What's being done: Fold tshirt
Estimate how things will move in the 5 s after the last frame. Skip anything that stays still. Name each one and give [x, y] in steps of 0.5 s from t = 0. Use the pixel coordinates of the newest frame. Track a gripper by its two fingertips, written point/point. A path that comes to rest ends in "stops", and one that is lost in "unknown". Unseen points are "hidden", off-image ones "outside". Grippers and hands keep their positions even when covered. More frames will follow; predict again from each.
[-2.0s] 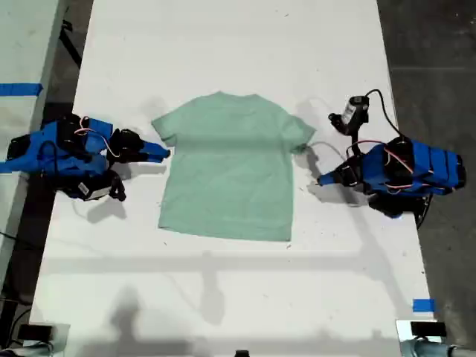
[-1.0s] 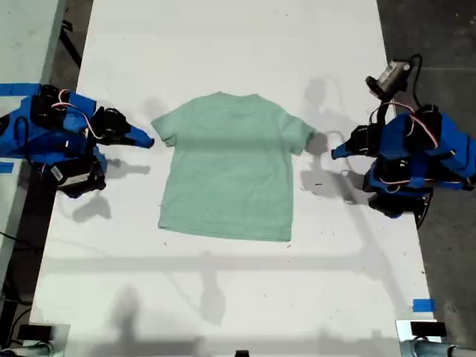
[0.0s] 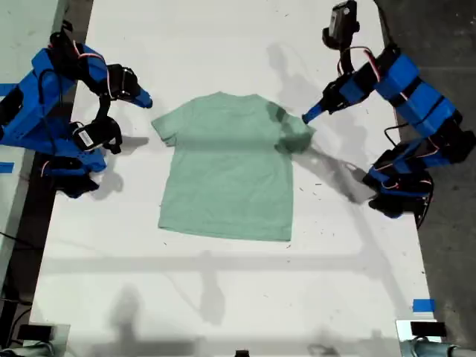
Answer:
green t-shirt: [231, 165] [231, 165] [241, 162] [247, 161] [243, 164] [242, 165] [242, 165] [242, 165] [241, 165] [237, 163] [234, 162]
robot's left gripper: [147, 105]/[148, 105] [151, 107]/[152, 107] [152, 109]/[153, 109] [154, 112]/[155, 112] [153, 114]/[154, 114] [154, 114]/[155, 114] [156, 114]/[165, 113] [163, 103]/[175, 103] [172, 111]/[185, 112] [181, 117]/[192, 119] [180, 96]/[181, 96]
robot's right gripper: [328, 110]/[311, 116] [316, 126]/[299, 132] [316, 126]/[310, 128] [325, 122]/[324, 122] [278, 120]/[277, 121] [258, 144]/[242, 152] [295, 132]/[281, 138] [315, 147]/[303, 152] [320, 150]/[309, 154] [325, 152]/[314, 156] [328, 153]/[318, 157]

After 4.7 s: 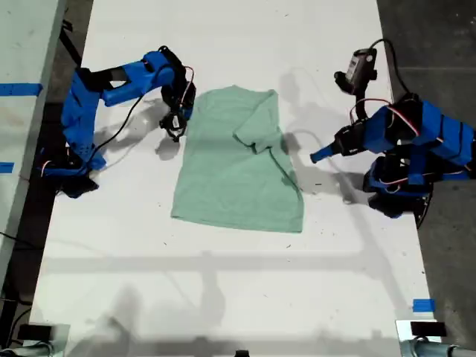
robot's left gripper: [183, 115]/[184, 115] [181, 92]/[181, 92] [224, 104]/[224, 104] [232, 107]/[249, 110] [190, 140]/[200, 141] [180, 167]/[189, 169] [179, 169]/[189, 170] [179, 169]/[189, 171] [179, 170]/[188, 172] [179, 171]/[188, 173] [172, 172]/[183, 175]
robot's right gripper: [327, 152]/[317, 156] [328, 154]/[318, 157] [327, 156]/[317, 160] [325, 158]/[314, 162] [316, 175]/[301, 182] [298, 185]/[283, 191] [291, 191]/[282, 194] [294, 191]/[294, 191] [289, 186]/[289, 186] [259, 197]/[250, 200] [275, 189]/[256, 197]

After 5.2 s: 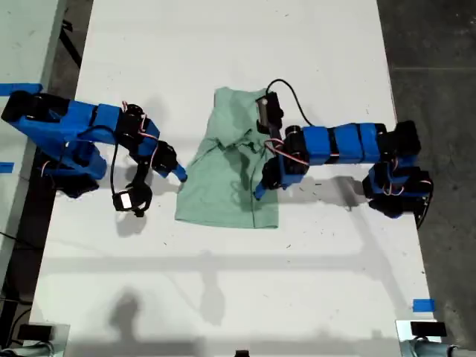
green t-shirt: [234, 164] [233, 164] [229, 164] [224, 163] [224, 162] [224, 161] [224, 161] [224, 161] [224, 161] [223, 161] [221, 168]
robot's left gripper: [169, 176]/[179, 178] [177, 185]/[188, 187] [182, 182]/[183, 182] [191, 180]/[192, 180] [202, 185]/[212, 188] [186, 183]/[196, 186] [154, 179]/[160, 181] [155, 183]/[170, 187] [163, 187]/[177, 190] [166, 198]/[176, 201] [176, 208]/[176, 208]
robot's right gripper: [282, 187]/[263, 194] [285, 188]/[266, 196] [288, 194]/[270, 203] [288, 194]/[270, 202] [290, 197]/[272, 205] [289, 195]/[272, 202] [265, 199]/[248, 204] [254, 205]/[235, 211] [247, 213]/[230, 218] [240, 218]/[226, 222] [233, 226]/[232, 227]

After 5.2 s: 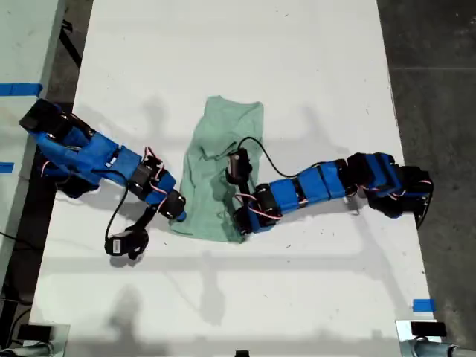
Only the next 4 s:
green t-shirt: [220, 172] [223, 187] [225, 179] [227, 169] stops
robot's left gripper: [180, 218]/[181, 218] [194, 245]/[194, 245] [213, 165]/[213, 165] [199, 114]/[218, 115] [162, 73]/[179, 66] [168, 143]/[168, 143] [166, 156]/[166, 156] [166, 158]/[166, 157] [165, 162]/[166, 161]
robot's right gripper: [242, 232]/[241, 232] [257, 241]/[257, 241] [249, 166]/[248, 166] [268, 125]/[249, 129] [342, 100]/[322, 99] [331, 166]/[326, 166] [295, 170]/[295, 170] [227, 165]/[227, 165] [228, 147]/[228, 147]

